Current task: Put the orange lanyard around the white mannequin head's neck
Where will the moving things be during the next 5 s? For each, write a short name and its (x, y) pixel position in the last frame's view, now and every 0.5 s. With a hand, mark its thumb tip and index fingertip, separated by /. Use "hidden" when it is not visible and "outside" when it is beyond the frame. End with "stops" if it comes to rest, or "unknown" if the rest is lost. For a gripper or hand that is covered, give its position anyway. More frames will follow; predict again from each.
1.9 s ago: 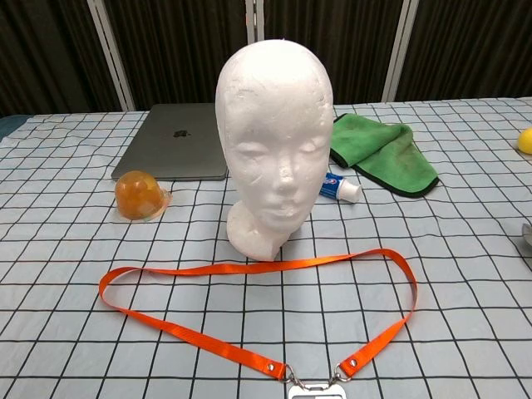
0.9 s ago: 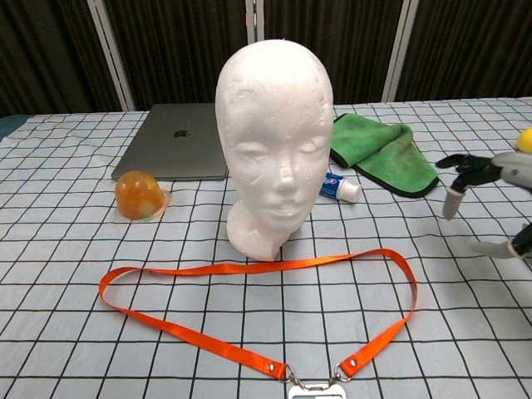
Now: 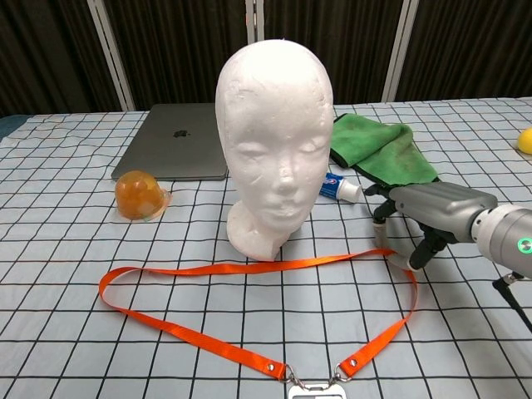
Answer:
orange lanyard with badge holder: (266, 324) (267, 325) (269, 323) (270, 324) (271, 324) (272, 324) (278, 322) (283, 308) (278, 237) (270, 129) (270, 124)
left robot hand: outside outside (72, 227)/(86, 205) (128, 258)/(137, 245) (156, 271)/(162, 267) (155, 265)/(162, 267) (160, 246)/(167, 247) (150, 212)/(159, 214) (118, 116)/(129, 116) (93, 72)/(106, 72) (124, 48)/(133, 47)
right robot hand: (388, 257)/(382, 249) (386, 258)/(383, 254) (394, 250)/(393, 249) (396, 252)/(395, 250) (397, 254)/(396, 251) (397, 254)/(395, 251) (401, 256)/(397, 253) (420, 227)/(415, 224) (421, 93)/(416, 84) outside outside

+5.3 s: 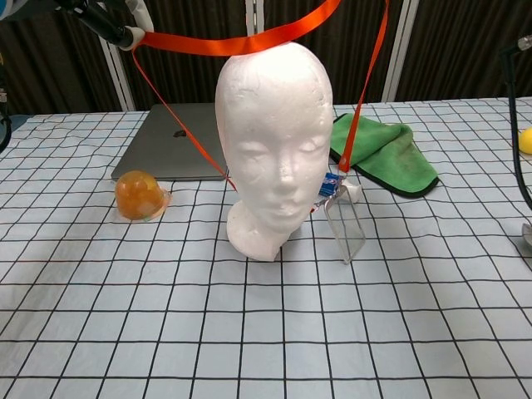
orange lanyard with badge holder: (270, 121) (268, 126) (278, 212) (278, 212) (278, 212) (278, 212) (278, 212) (278, 212) (280, 217) (284, 238) (295, 264)
left robot hand: (143, 34)/(150, 32) (144, 56)/(155, 40) (139, 79)/(126, 17) (116, 64)/(104, 0) outside outside outside outside outside outside outside
right robot hand: outside (377, 2)/(372, 0) (413, 19)/(407, 0) (469, 0)/(457, 0) outside (460, 199)/(442, 155) (420, 238)/(356, 227) (405, 247)/(350, 242) (410, 261)/(357, 270) (434, 302)/(376, 321) (462, 346)/(399, 372)

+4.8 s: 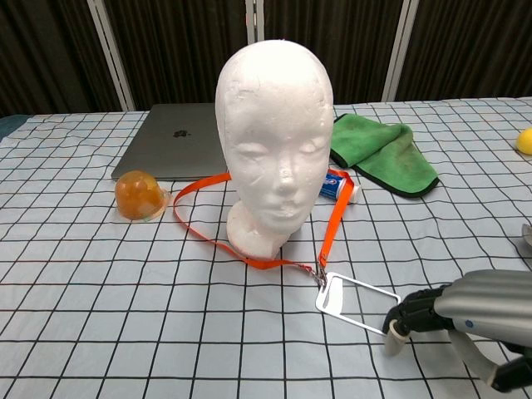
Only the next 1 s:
orange lanyard with badge holder: (288, 252) (306, 283) (306, 283)
right robot hand: (450, 328)/(390, 353) (481, 373)/(413, 397) (495, 293)/(406, 314)

